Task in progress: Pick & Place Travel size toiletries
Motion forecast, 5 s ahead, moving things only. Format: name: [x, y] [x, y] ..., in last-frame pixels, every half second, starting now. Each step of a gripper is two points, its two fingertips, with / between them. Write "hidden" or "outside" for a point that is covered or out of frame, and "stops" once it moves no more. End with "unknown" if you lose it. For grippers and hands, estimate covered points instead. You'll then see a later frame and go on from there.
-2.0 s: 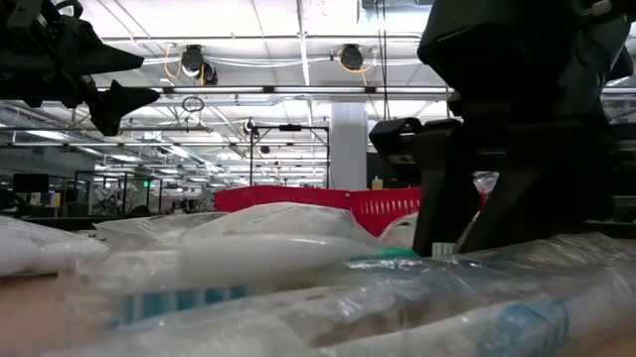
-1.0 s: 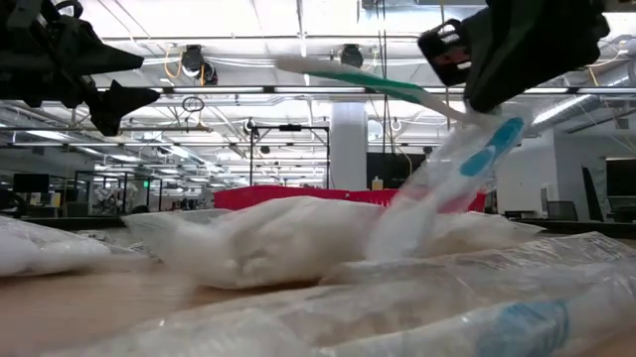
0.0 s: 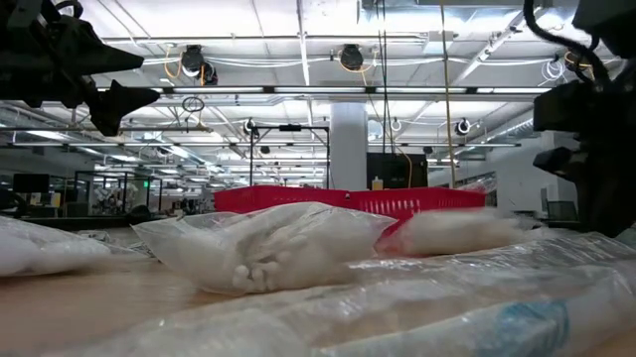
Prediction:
wrapped green and white toothbrush: [561, 238] [552, 240] [552, 240] [552, 240] [495, 159] [437, 148] [403, 169] [401, 186] [402, 194] stops
robot's right gripper: [585, 212]/[580, 213] [522, 178]/[507, 184] [526, 238]/[516, 237] [522, 213]/[521, 213] [495, 128]/[495, 128] [431, 132]/[431, 132] [405, 149]/[404, 149] [406, 181]/[405, 180] [404, 165]/[398, 164] [505, 50]/[473, 65] [588, 177]/[528, 178]

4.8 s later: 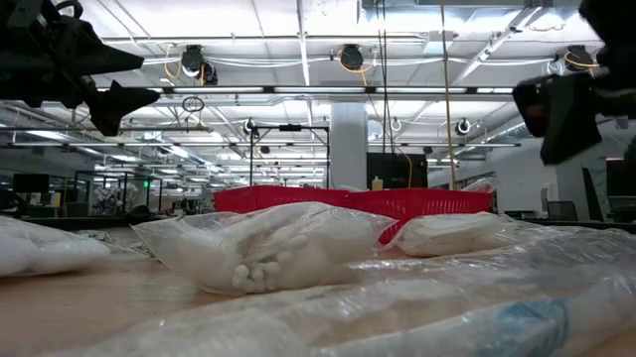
wrapped blue and white toothbrush: [591, 245] [591, 245] [602, 242] [476, 88] [401, 102] [385, 142] [391, 173] [405, 192] stops
robot's right gripper: [593, 126]/[530, 135] [614, 222]/[549, 218] [590, 230]/[585, 230] [452, 51]/[451, 52] [378, 83]/[378, 83] [366, 134]/[365, 134] [380, 161]/[379, 161] [395, 181]/[395, 182] [396, 183]/[395, 183] [385, 158]/[383, 162] [402, 180]/[398, 178]

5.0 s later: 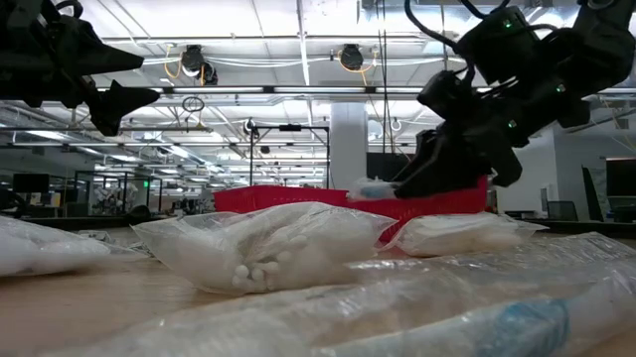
wrapped blue and white toothbrush: [467, 325] [467, 325] [467, 325] [467, 325] [485, 329] [500, 240] [472, 114] [457, 115] [462, 174] [455, 177] [446, 171]
wrapped blue and white toothbrush: [383, 302] [383, 302] [383, 302] [383, 302] [389, 304] [381, 228] [394, 110] [412, 105] [417, 162] [417, 178] [417, 176]
robot's right gripper: [402, 180]/[398, 178] [389, 152]/[385, 152] [438, 3]/[409, 24] [566, 19]/[445, 71] [605, 232]/[482, 223] [534, 219]/[523, 218] [456, 44]/[454, 44] [451, 136]/[450, 135] [451, 166]/[449, 165] [442, 165]/[435, 158] [437, 156]/[433, 153]

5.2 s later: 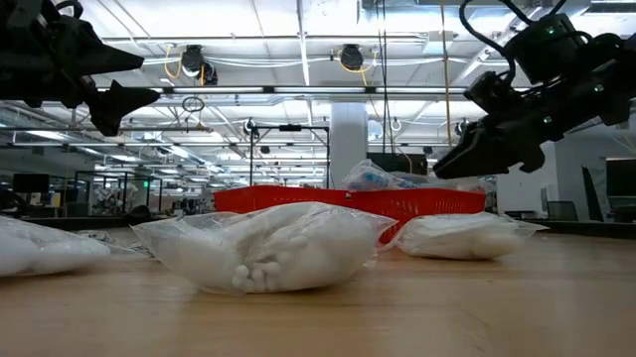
clear bag of white floss picks: [463, 236] [463, 236] [452, 236] [403, 156] [354, 75] [323, 35] [322, 55] [322, 63] [323, 65] [296, 79] hidden
robot's left gripper: [161, 94]/[145, 63] [161, 94]/[145, 63] [161, 94]/[145, 63] [161, 94]/[145, 63] [163, 85]/[149, 55] [170, 81]/[159, 44] [252, 63]/[250, 34] [307, 64]/[316, 45] [306, 71]/[314, 56] [284, 52]/[284, 52] [277, 140]/[277, 140]
robot's right gripper: [440, 163]/[438, 161] [460, 81]/[440, 94] [467, 200]/[447, 202] [464, 166]/[459, 169] outside [354, 57]/[354, 57] [351, 67]/[351, 67] [351, 67]/[351, 67] [351, 64]/[352, 64] [360, 75]/[363, 76] [383, 61]/[387, 64]

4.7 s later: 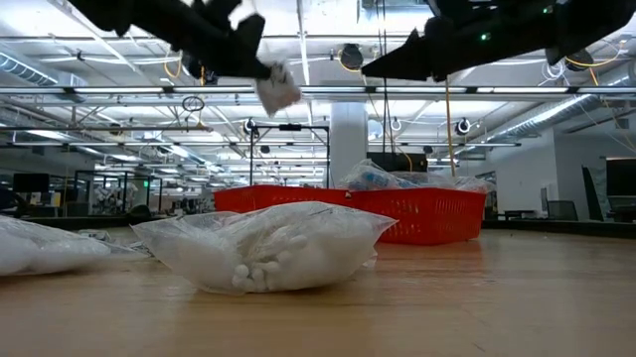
clear bag of cotton balls: [45, 248] [45, 248] [45, 248] [45, 248] [45, 248] [49, 243] [50, 235] [105, 110] [165, 106] [221, 140] [278, 174]
robot's left gripper: [270, 75]/[270, 75] [279, 163]/[281, 163] [274, 169]/[294, 164] [277, 135]/[293, 121] [180, 112]/[162, 54] outside outside [20, 119]/[19, 118] [264, 47]/[264, 47] [282, 155]/[282, 155] [291, 177]/[293, 176]
robot's right gripper: [373, 69]/[377, 71] [384, 60]/[387, 64] [384, 63]/[387, 66] [385, 68]/[388, 71] [385, 70]/[388, 71] [385, 69]/[388, 71] [385, 69]/[388, 71] [385, 69]/[388, 71] [385, 69]/[387, 71] stops

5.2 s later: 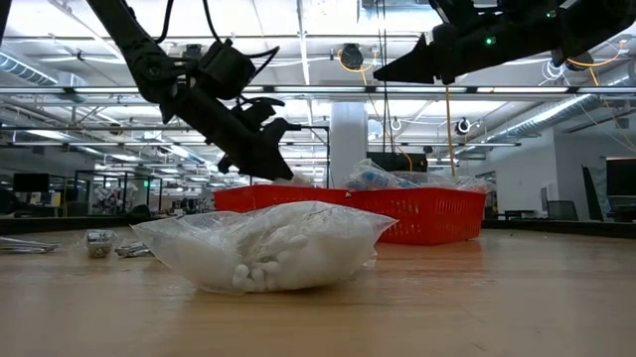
robot's left gripper: [287, 178]/[294, 176] [283, 167]/[297, 162] [275, 144]/[290, 139] [295, 194]/[307, 191] [299, 211]/[309, 209] [303, 169]/[313, 167] [273, 129]/[280, 123] [210, 105]/[213, 94] [201, 100]/[202, 84] stops
robot's right gripper: [384, 74]/[388, 76] [384, 74]/[388, 76] [384, 75]/[388, 77] [384, 77]/[388, 78] [385, 77]/[388, 79] [385, 78]/[388, 79] [384, 74]/[387, 77] [403, 8]/[389, 25] [372, 73]/[330, 101] [369, 146]/[339, 157] [364, 192]/[336, 196]

